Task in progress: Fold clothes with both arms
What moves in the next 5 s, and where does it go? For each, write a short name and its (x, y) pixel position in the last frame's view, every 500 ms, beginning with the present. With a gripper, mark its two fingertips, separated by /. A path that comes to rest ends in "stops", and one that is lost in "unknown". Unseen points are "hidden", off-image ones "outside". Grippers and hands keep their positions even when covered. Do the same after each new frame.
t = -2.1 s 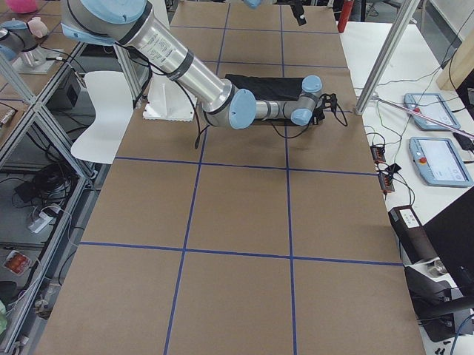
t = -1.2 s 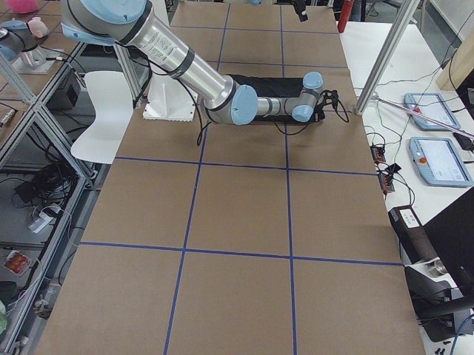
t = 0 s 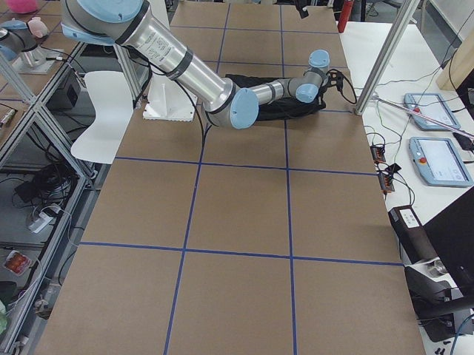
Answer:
robot's left gripper: (304, 21)/(307, 19) (304, 21)/(306, 19) (304, 21)/(306, 19) (304, 21)/(306, 20) (304, 21)/(306, 20) (304, 21)/(306, 20) (301, 22)/(304, 21) (287, 22)/(290, 22) (279, 21)/(282, 22) stops
robot's right gripper: (319, 104)/(319, 104) (316, 118)/(316, 118) (318, 118)/(318, 120) (318, 99)/(319, 112) (313, 104)/(313, 118) (311, 117)/(311, 128) (312, 111)/(312, 123) (297, 92)/(296, 106) (269, 95)/(269, 105) (260, 106)/(261, 115) (260, 105)/(263, 114)

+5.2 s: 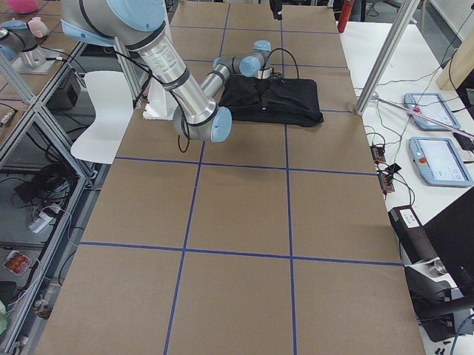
robot's right gripper: (260, 104)/(263, 113) (262, 106)/(265, 114) (264, 109)/(267, 117) (265, 113)/(269, 121) (260, 111)/(264, 118) (250, 104)/(255, 112) (242, 105)/(247, 112) (240, 106)/(246, 114) (241, 109)/(246, 116) (245, 112)/(250, 119) (251, 121)/(256, 128)

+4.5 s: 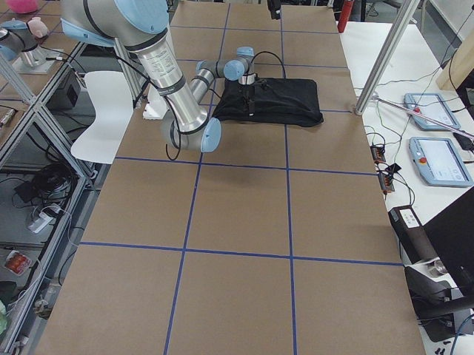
robot's right gripper: (246, 113)/(251, 120) (251, 121)/(256, 128) (249, 108)/(255, 115) (238, 103)/(243, 110) (234, 107)/(239, 114) (235, 115)/(240, 122) (240, 126)/(245, 133) (243, 119)/(248, 128) (253, 104)/(259, 112) (261, 106)/(267, 114) (264, 114)/(270, 121)

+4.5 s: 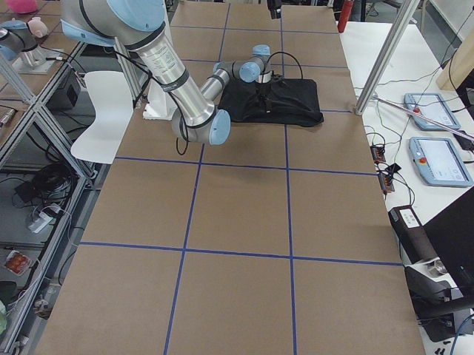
robot's right gripper: (261, 107)/(267, 115) (265, 114)/(270, 122) (270, 120)/(276, 128) (274, 121)/(280, 129) (279, 105)/(286, 113) (282, 105)/(288, 113) (279, 111)/(286, 118) (283, 115)/(290, 122) (290, 125)/(297, 132) (297, 115)/(305, 123) (301, 107)/(307, 115)

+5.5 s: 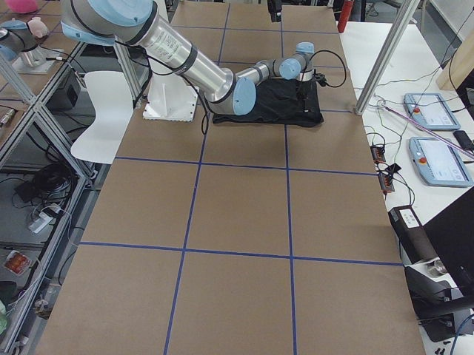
black garment: (270, 100) (273, 103) (276, 107) stops
robot's left gripper: (274, 25)/(279, 25) (275, 25)/(279, 25) (274, 27)/(279, 27) (274, 29)/(278, 29) (274, 29)/(279, 29) (267, 40)/(270, 41) (263, 53)/(265, 54) (259, 71)/(261, 73) (248, 81)/(250, 84) (242, 84)/(244, 87) (241, 85)/(243, 88)
robot's right gripper: (299, 107)/(305, 115) (296, 114)/(300, 122) (301, 125)/(307, 132) (306, 138)/(315, 146) (302, 135)/(311, 144) (284, 110)/(289, 123) (270, 99)/(272, 115) (258, 103)/(257, 121) (253, 100)/(250, 118) stops

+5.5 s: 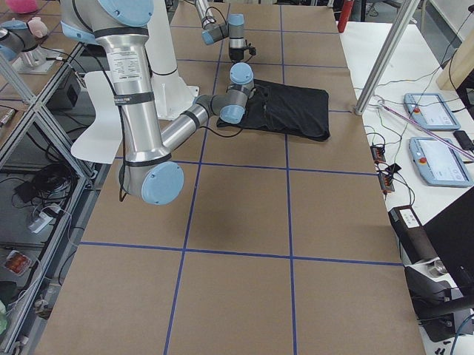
robot's right gripper: (250, 99)/(247, 117) (234, 104)/(228, 119) (224, 109)/(217, 122) (226, 107)/(219, 120) (228, 110)/(221, 122) (228, 111)/(221, 123) (229, 110)/(224, 118) (228, 111)/(226, 113) (229, 110)/(225, 117) (229, 109)/(221, 120) (227, 110)/(220, 121)

